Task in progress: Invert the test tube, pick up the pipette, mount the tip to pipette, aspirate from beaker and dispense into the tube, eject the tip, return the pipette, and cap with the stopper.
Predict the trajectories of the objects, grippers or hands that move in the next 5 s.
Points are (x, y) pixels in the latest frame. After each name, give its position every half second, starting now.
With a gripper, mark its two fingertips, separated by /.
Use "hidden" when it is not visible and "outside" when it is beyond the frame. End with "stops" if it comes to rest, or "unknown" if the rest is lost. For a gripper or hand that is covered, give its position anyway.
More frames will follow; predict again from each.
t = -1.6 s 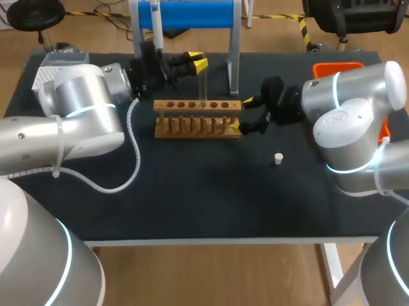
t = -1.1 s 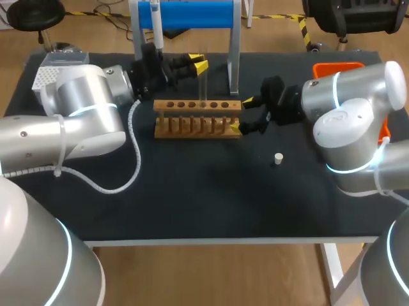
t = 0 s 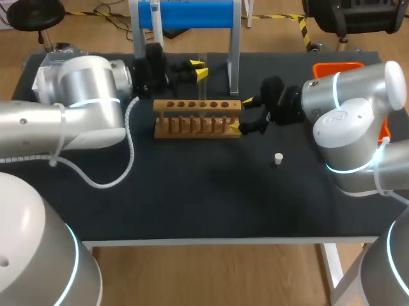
clear glass test tube: (203, 85) (202, 87) (202, 88) (202, 91) (202, 94) (202, 95) (202, 97) stops
robot's left gripper: (205, 65)/(207, 70) (205, 68)/(207, 72) (204, 70)/(206, 74) (204, 73)/(206, 77) (204, 75)/(206, 80) (204, 77)/(206, 81) (204, 79)/(208, 86) (201, 72)/(210, 91) (192, 68)/(203, 86) (152, 60)/(164, 78) (121, 61)/(135, 80)

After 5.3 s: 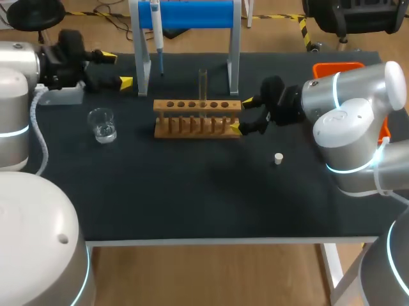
robot's left gripper: (117, 59)/(131, 79) (45, 62)/(68, 76) (4, 73)/(30, 82) (18, 62)/(44, 69) (28, 54)/(54, 59) (40, 56)/(66, 58) (46, 65)/(72, 65) (46, 67)/(73, 67) (48, 67)/(72, 67) (56, 67)/(68, 67) (57, 68)/(67, 68)

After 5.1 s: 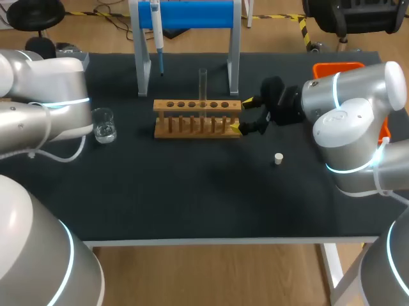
robot's left gripper: (57, 68)/(66, 68) (57, 69)/(66, 69) (58, 69)/(67, 69) (60, 70)/(64, 70) (60, 71)/(63, 71) (54, 70)/(68, 70) (55, 68)/(67, 69) (56, 68)/(67, 68) (60, 68)/(62, 69) (60, 66)/(62, 66) (58, 61)/(60, 61)

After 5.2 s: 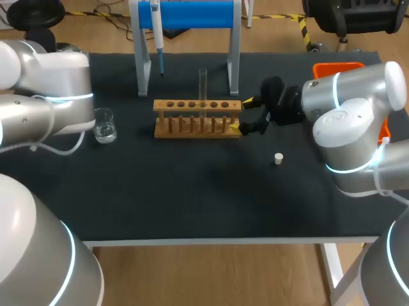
translucent blue pipette tip: hidden hidden hidden (82, 41) (80, 42) (101, 44) (128, 49) (152, 58) (173, 65) stops
robot's left gripper: (56, 57)/(58, 58) (55, 45)/(57, 45) (90, 28)/(92, 29) (83, 29)/(84, 30) (79, 30)/(80, 31) (98, 31)/(99, 33) (134, 39)/(134, 40) (166, 48)/(167, 50) (177, 53)/(177, 54) stops

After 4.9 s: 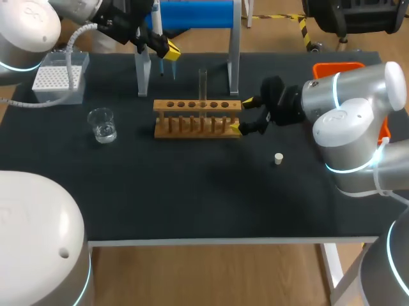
robot's right gripper: (230, 128)/(241, 108) (230, 124)/(240, 102) (228, 114)/(232, 89) (204, 104)/(204, 78) (180, 91)/(182, 67) (171, 81)/(174, 59) (168, 78)/(170, 56) (166, 76)/(166, 53) (166, 67)/(165, 57) (164, 67)/(163, 57) (162, 66)/(162, 60)

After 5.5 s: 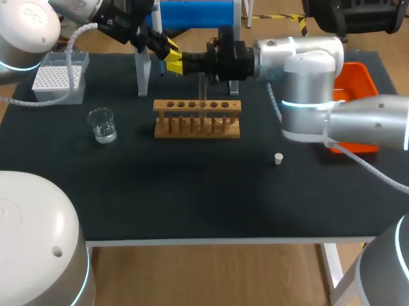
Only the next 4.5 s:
translucent blue pipette tip: (174, 66) (212, 75) (251, 84) (294, 99) (314, 111) (320, 121) stops
robot's left gripper: (178, 52)/(180, 57) (176, 45)/(181, 65) (176, 45)/(181, 65) (176, 45)/(181, 65) (176, 45)/(181, 65) (176, 45)/(181, 65) (176, 45)/(181, 65) (176, 45)/(181, 65) (157, 37)/(168, 55) (136, 34)/(154, 48)
robot's right gripper: (164, 64)/(164, 63) (189, 72)/(189, 71) (239, 83)/(239, 82) (286, 99)/(285, 97) (305, 112)/(305, 110) (309, 122)/(309, 120) stops

